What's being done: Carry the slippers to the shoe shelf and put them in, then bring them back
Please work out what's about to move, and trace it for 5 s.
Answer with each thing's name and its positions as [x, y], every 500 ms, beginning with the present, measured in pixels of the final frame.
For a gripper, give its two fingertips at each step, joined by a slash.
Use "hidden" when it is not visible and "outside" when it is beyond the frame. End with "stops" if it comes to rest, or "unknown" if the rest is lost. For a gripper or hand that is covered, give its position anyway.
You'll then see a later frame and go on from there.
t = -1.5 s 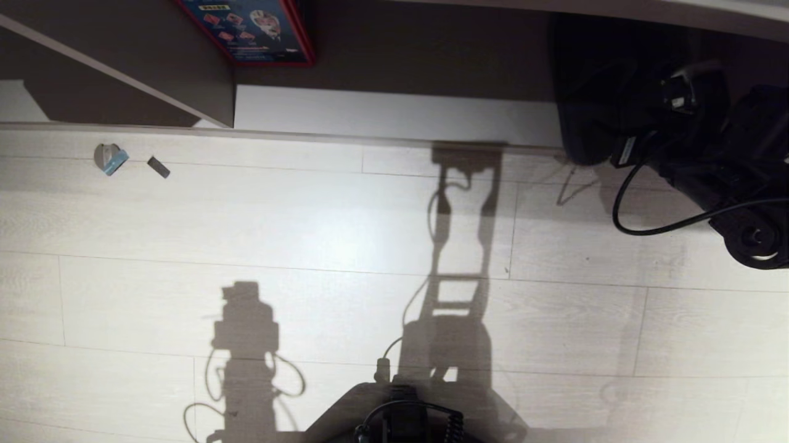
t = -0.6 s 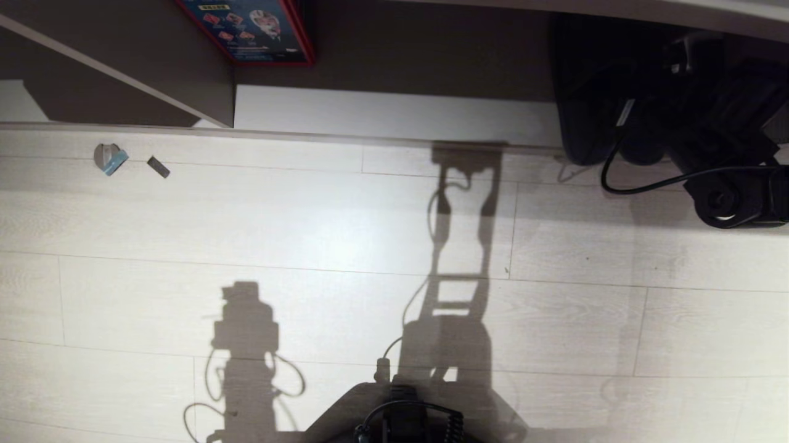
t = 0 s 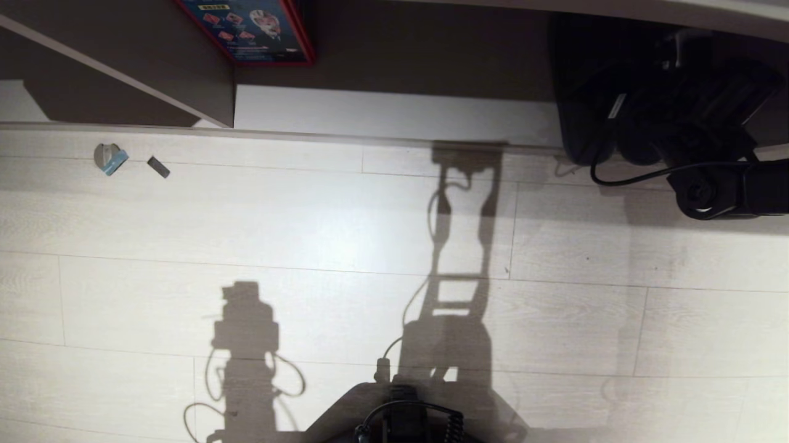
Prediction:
gray slipper: [587, 85] [588, 85] [590, 85] [593, 86] [598, 96] [618, 132] [663, 199] [704, 259] [736, 318] [765, 395] [752, 417]
gray slipper: [644, 86] [644, 86] [644, 86] [644, 86] [651, 95] [676, 125] [725, 183] [766, 230] [781, 272] [785, 335] [782, 375]
robot's right gripper: [592, 77]/[656, 68] [591, 69]/[656, 60] [593, 64]/[653, 57] [620, 62]/[623, 62] [621, 68]/[623, 68] [629, 115]/[631, 114] [685, 170]/[687, 170] [719, 224]/[722, 223] [765, 268]/[768, 267] outside outside

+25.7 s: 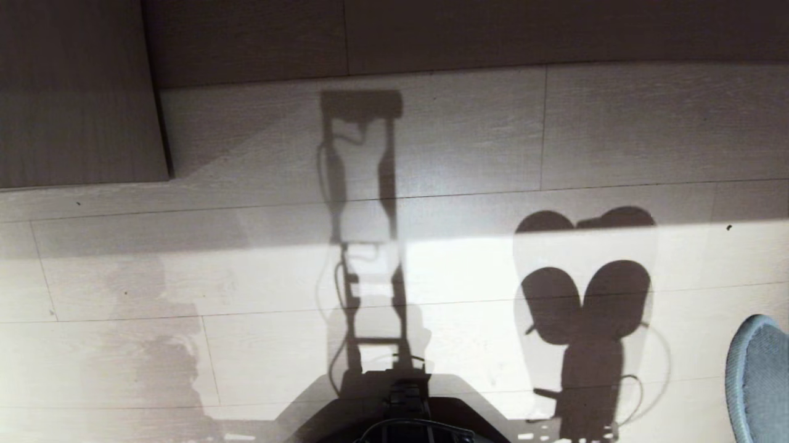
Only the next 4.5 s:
gray slipper: [771, 412] [720, 334] [672, 263] [638, 244] [605, 228] [584, 233] [569, 231] [563, 226] stops
gray slipper: hidden hidden [733, 240] [699, 226] [668, 213] [647, 216] [630, 214] [623, 210] stops
robot's right gripper: outside [765, 315]/[768, 314] [678, 223]/[681, 223] [640, 204]/[643, 203] [628, 203]/[630, 202] [613, 210]/[618, 209] [589, 242]/[626, 232] [584, 272]/[634, 259] [631, 258]/[671, 247] [722, 256]/[724, 255]

